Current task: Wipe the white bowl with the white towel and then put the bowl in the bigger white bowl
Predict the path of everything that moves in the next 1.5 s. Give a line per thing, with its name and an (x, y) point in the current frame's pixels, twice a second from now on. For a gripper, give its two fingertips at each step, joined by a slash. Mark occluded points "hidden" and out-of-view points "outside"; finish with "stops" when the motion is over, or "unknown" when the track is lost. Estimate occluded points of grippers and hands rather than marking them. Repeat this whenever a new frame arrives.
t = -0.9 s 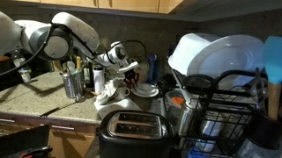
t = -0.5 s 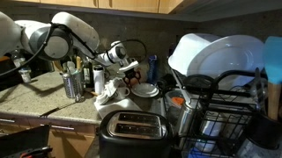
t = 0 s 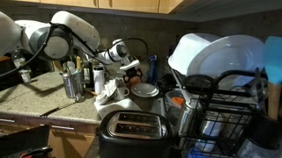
gripper: (141, 82)/(131, 87) (143, 82)/(132, 85) (140, 84)/(129, 85) (129, 84)/(118, 82)

